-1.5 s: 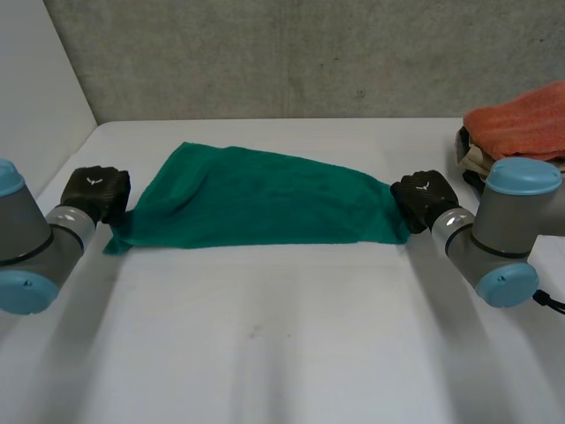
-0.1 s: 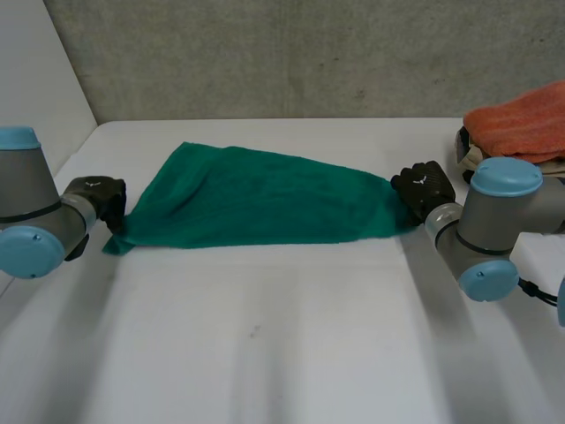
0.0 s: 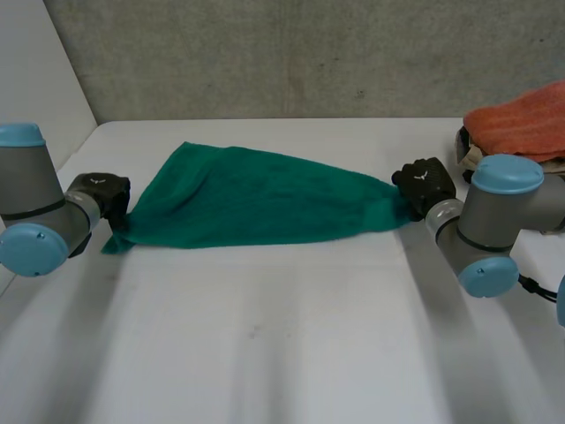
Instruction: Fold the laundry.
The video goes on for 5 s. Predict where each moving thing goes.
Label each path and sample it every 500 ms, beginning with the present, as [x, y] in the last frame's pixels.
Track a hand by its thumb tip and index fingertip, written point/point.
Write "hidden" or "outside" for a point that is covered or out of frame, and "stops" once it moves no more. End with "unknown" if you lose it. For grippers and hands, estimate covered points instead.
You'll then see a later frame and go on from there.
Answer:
green towel: [260, 197] [260, 217] [260, 238] [258, 234] [256, 230] [282, 240] [252, 37] [249, 194] [250, 193] [253, 191] [262, 198]
left black-gloved robot hand: [119, 229]/[125, 217] [122, 226]/[129, 214] [125, 223]/[133, 211] [125, 208]/[133, 196] [124, 198]/[132, 185] [133, 219]/[140, 208] outside [146, 237]/[149, 208] [124, 239]/[136, 190] [133, 243]/[145, 215] [120, 241]/[135, 218]
right black-gloved robot hand: [415, 217]/[398, 193] [403, 182]/[393, 134] [392, 147]/[388, 74] [378, 199]/[369, 156] [371, 231]/[359, 213] [427, 226]/[405, 209] outside [392, 194]/[375, 169] [402, 185]/[387, 163] [405, 187]/[390, 165] [420, 208]/[401, 186]

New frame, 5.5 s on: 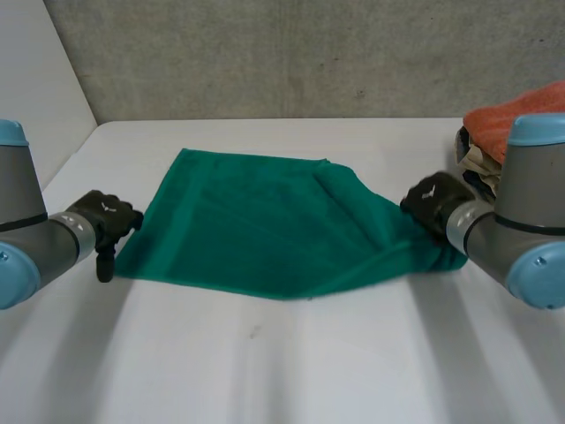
green towel: [275, 225] [281, 216] [286, 209] [281, 233] [266, 224] [258, 106] [260, 91] [250, 160] [225, 151] [205, 144] [279, 168]
left black-gloved robot hand: [104, 278]/[138, 227] [126, 273]/[148, 240] [140, 263]/[154, 244] [109, 286]/[137, 265] [75, 235]/[108, 210] [71, 64]/[80, 48] [83, 118]/[93, 104] [129, 182]/[144, 161] [141, 84]/[161, 54] outside [42, 102]/[42, 78]
right black-gloved robot hand: [438, 241]/[409, 215] [429, 205]/[411, 184] [427, 185]/[417, 167] [455, 234]/[433, 212] [469, 214]/[441, 188] [449, 63]/[442, 42] [456, 110]/[448, 89] [416, 220]/[406, 185] [340, 226]/[345, 169] [346, 206]/[353, 184] [498, 85]/[489, 68]

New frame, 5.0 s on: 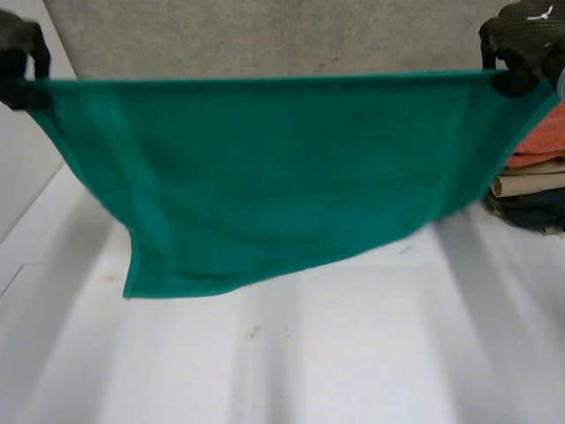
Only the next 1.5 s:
green towel: [279, 168] [260, 69] [272, 153] [285, 238]
left black-gloved robot hand: [42, 102]/[42, 78] outside outside [65, 325]/[84, 310]
right black-gloved robot hand: [498, 85]/[489, 68] outside outside [512, 297]/[490, 283]

